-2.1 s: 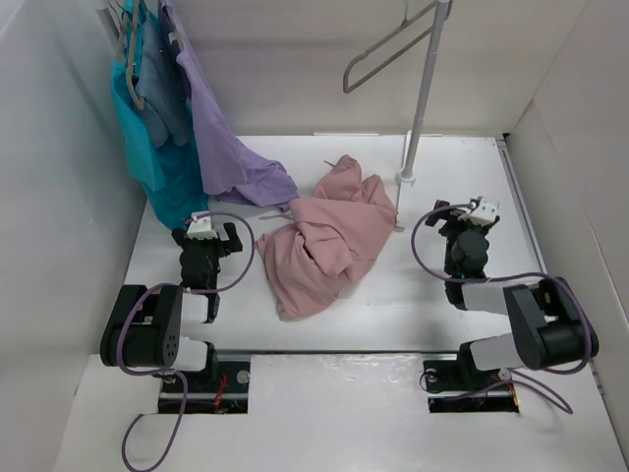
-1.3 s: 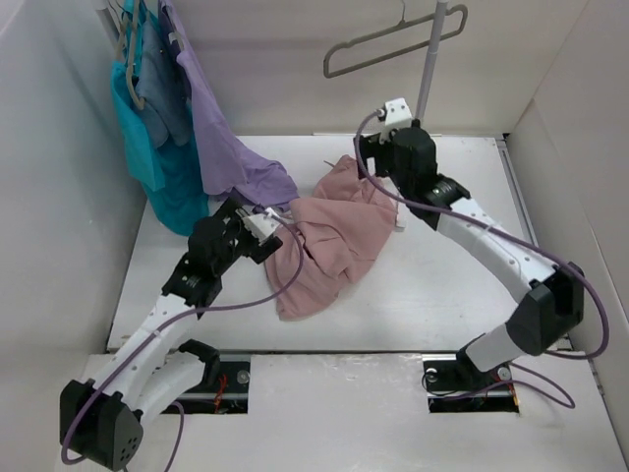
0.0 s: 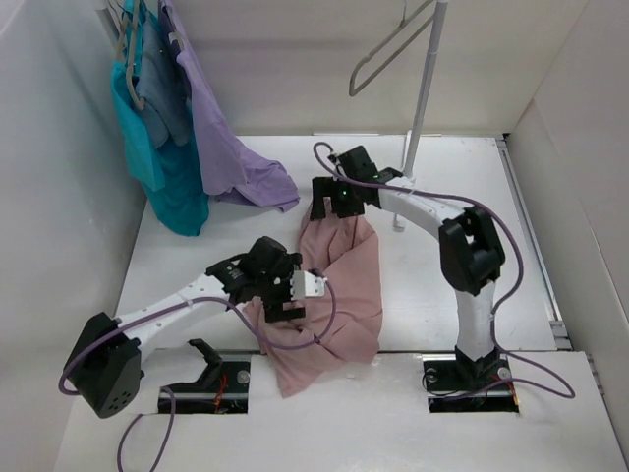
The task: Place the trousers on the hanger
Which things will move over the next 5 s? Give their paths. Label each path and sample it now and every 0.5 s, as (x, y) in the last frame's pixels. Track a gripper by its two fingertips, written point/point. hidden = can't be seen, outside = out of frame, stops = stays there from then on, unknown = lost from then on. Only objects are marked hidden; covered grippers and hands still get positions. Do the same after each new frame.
pink trousers: (329, 300) (319, 248) (322, 215) (343, 220) (365, 225) (367, 226) (372, 226) (352, 216) (346, 221) (341, 225) (332, 221)
robot's left gripper: (289, 276)/(291, 313) (278, 267)/(278, 269) (211, 192)/(212, 194) (226, 226)/(242, 260) (314, 253)/(318, 286) (349, 278)/(349, 279) (298, 210)/(299, 212) (196, 153)/(198, 155) (271, 127)/(284, 139) (296, 197)/(309, 225) (302, 260)/(303, 261)
robot's right gripper: (312, 218)/(338, 216) (361, 191)/(361, 191) (441, 198)/(441, 198) (445, 183)/(445, 183) (454, 160)/(454, 160) (459, 160)/(459, 160) (482, 179)/(482, 179) (529, 168)/(529, 168) (456, 158)/(488, 172) (443, 214)/(468, 233) (443, 223)/(443, 223)

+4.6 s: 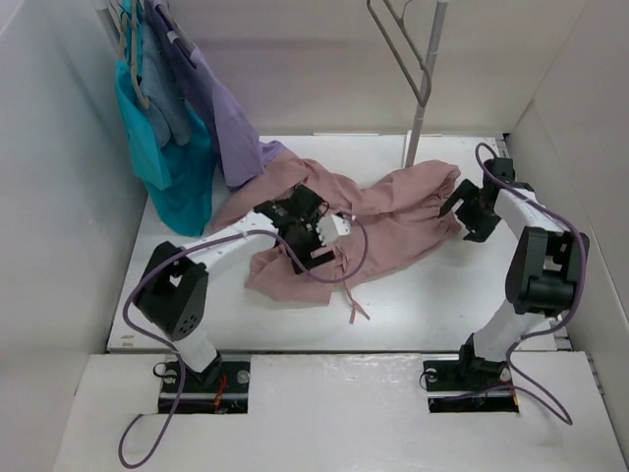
pink trousers: (340, 225) (330, 219) (330, 220) (333, 222) (332, 220) (327, 224) (325, 229) (335, 227) (345, 225) (336, 225) (324, 224)
robot's left gripper: (299, 239)/(308, 267) (290, 251)/(290, 252) (260, 170)/(273, 183) (277, 220)/(294, 251) (280, 267)/(297, 293) (248, 238)/(249, 240) (239, 188)/(241, 190) (234, 176)/(253, 195) (286, 273)/(292, 301) (258, 263)/(259, 264) (153, 235)/(155, 235)
robot's right gripper: (440, 217)/(463, 237) (447, 225)/(447, 225) (464, 206)/(464, 206) (456, 209)/(456, 209) (450, 220)/(450, 220) (458, 219)/(458, 219) (492, 214)/(492, 214) (489, 211)/(489, 211) (483, 219)/(483, 219) (482, 219)/(482, 219) (485, 198)/(485, 198)

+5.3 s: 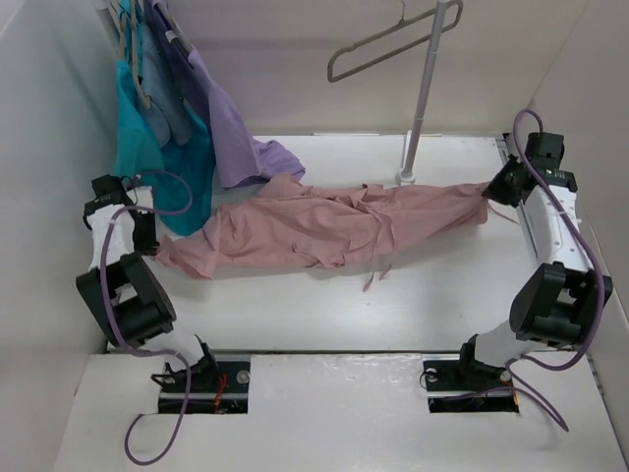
pink trousers: (320, 225) (320, 232) (318, 233) (317, 234) (311, 235) (310, 235) (310, 235) (312, 236) (321, 243) (314, 277) (314, 277)
robot's left gripper: (154, 254)/(155, 254) (134, 268)/(155, 271) (212, 270)/(233, 285) (201, 270)/(202, 271) (121, 201)/(150, 212) (117, 276)/(155, 278) (143, 285)/(160, 284) (149, 287)/(151, 287) (109, 288)/(111, 288) (104, 300)/(136, 310) (211, 253)/(232, 270)
robot's right gripper: (488, 194)/(488, 194) (485, 200)/(485, 200) (480, 209)/(480, 209) (480, 210)/(480, 210) (480, 212)/(480, 212) (472, 220)/(472, 220) (460, 221)/(479, 235) (460, 249)/(460, 249) (495, 242)/(496, 243) (498, 250)/(513, 285) (480, 228)/(502, 254)

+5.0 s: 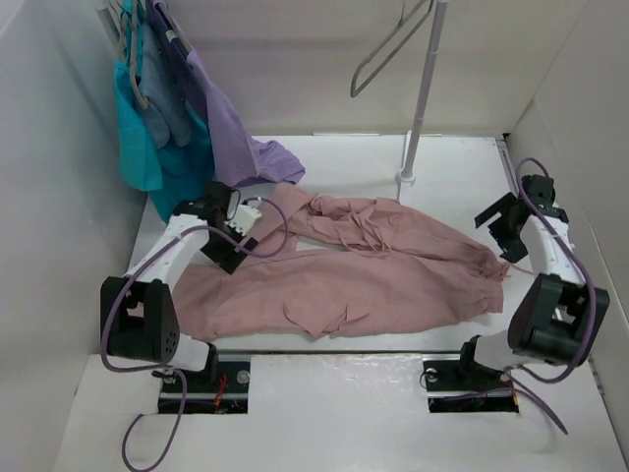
pink trousers: (314, 277) (314, 277) (314, 276) (318, 265) (313, 277) (307, 281) (307, 281) (307, 281) (307, 280) (309, 261) (305, 274)
robot's left gripper: (211, 253)/(232, 270) (245, 228)/(267, 241) (244, 225)/(245, 226) (195, 177)/(197, 178) (175, 258)/(176, 260) (180, 284)/(181, 285) (180, 282)/(181, 283) (179, 276)/(180, 277) (174, 268)/(175, 270) (137, 196)/(138, 198) (151, 320)/(152, 322)
robot's right gripper: (480, 228)/(502, 254) (474, 240)/(495, 261) (490, 243)/(490, 243) (507, 208)/(507, 208) (480, 228)/(500, 249) (493, 215)/(515, 242) (481, 244)/(498, 267) (482, 253)/(501, 277) (495, 263)/(495, 263) (500, 218)/(500, 218) (484, 256)/(484, 256)

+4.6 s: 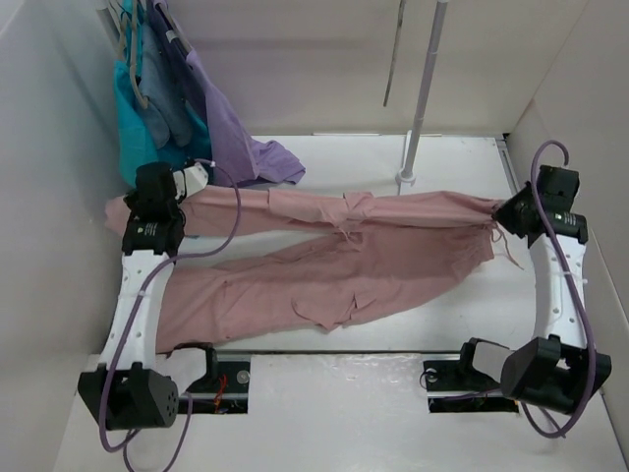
pink trousers: (308, 260) (305, 277) (303, 287) (304, 286) (313, 283) (322, 280) (327, 279) (329, 276) (336, 263) (336, 251) (335, 251)
robot's left gripper: (129, 193)/(130, 194) (154, 342)/(154, 343) (140, 317)/(157, 342) (126, 290)/(151, 321) (125, 319)/(152, 349) (159, 277)/(182, 307) (174, 232)/(201, 261) (169, 289)/(197, 304) (172, 247)/(177, 250) (155, 222)/(184, 244) (171, 274)/(192, 292)
robot's right gripper: (499, 217)/(499, 217) (480, 269)/(480, 269) (487, 247)/(503, 268) (479, 256)/(497, 284) (480, 268)/(480, 268) (505, 241)/(505, 241) (505, 239)/(505, 240) (506, 238)/(506, 239) (512, 229)/(512, 230) (505, 230)/(505, 230) (504, 229)/(505, 229)

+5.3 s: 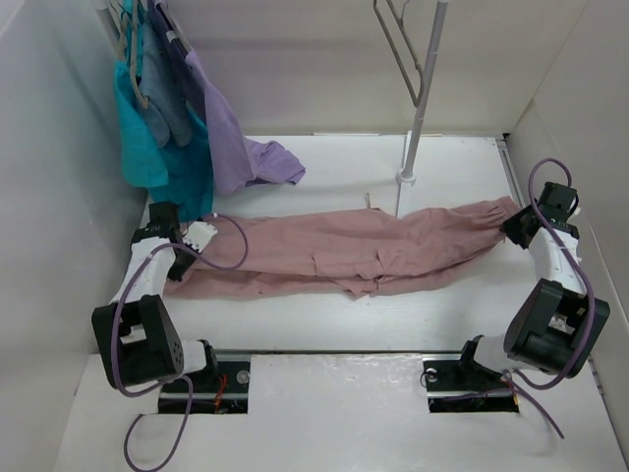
pink trousers: (334, 252) (332, 253) (345, 254) (346, 258) (340, 250) (304, 259) (282, 268) (276, 270) (273, 270) (278, 273) (308, 269)
robot's left gripper: (174, 276)/(175, 277) (156, 280)/(164, 292) (136, 273)/(158, 302) (170, 266)/(195, 287) (189, 273)/(207, 286) (175, 251)/(205, 263) (157, 241)/(195, 242) (151, 238)/(190, 235) (181, 279)/(206, 283) (193, 278)/(199, 280) (219, 255)/(249, 271)
robot's right gripper: (504, 229)/(505, 229) (504, 230)/(505, 230) (524, 214)/(525, 215) (490, 176)/(490, 176) (416, 144)/(417, 145) (280, 207)/(281, 207) (245, 227)/(247, 226) (237, 308)/(259, 280) (339, 252)/(368, 251) (350, 276)/(351, 276) (396, 261)/(410, 270)

